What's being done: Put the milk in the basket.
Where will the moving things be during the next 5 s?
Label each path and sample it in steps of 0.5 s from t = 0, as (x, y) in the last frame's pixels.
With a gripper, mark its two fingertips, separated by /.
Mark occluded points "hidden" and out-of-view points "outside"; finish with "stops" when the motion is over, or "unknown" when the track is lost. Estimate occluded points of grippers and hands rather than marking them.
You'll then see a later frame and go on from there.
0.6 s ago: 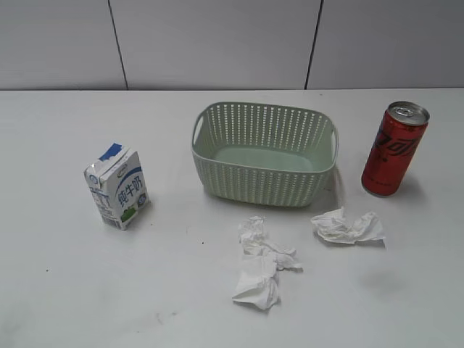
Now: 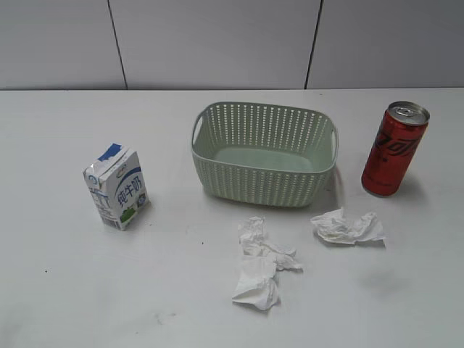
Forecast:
white and blue milk carton: (117, 186) (117, 186) (117, 186) (117, 186) (117, 186) (117, 187) (120, 173) (143, 95) (217, 33) (295, 123) (289, 154)
robot's left gripper: outside outside outside outside (81, 113)/(118, 133) (100, 169)/(131, 188) (104, 180)/(119, 189) (118, 68)/(134, 76) (211, 0)/(229, 9) (284, 124)/(297, 136) (273, 123)/(302, 151)

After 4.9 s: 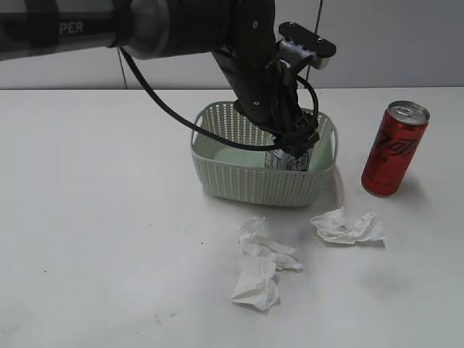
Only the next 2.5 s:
robot's left gripper: (276, 129)/(300, 152) (224, 53)/(257, 77) (42, 60)/(80, 68) outside outside outside

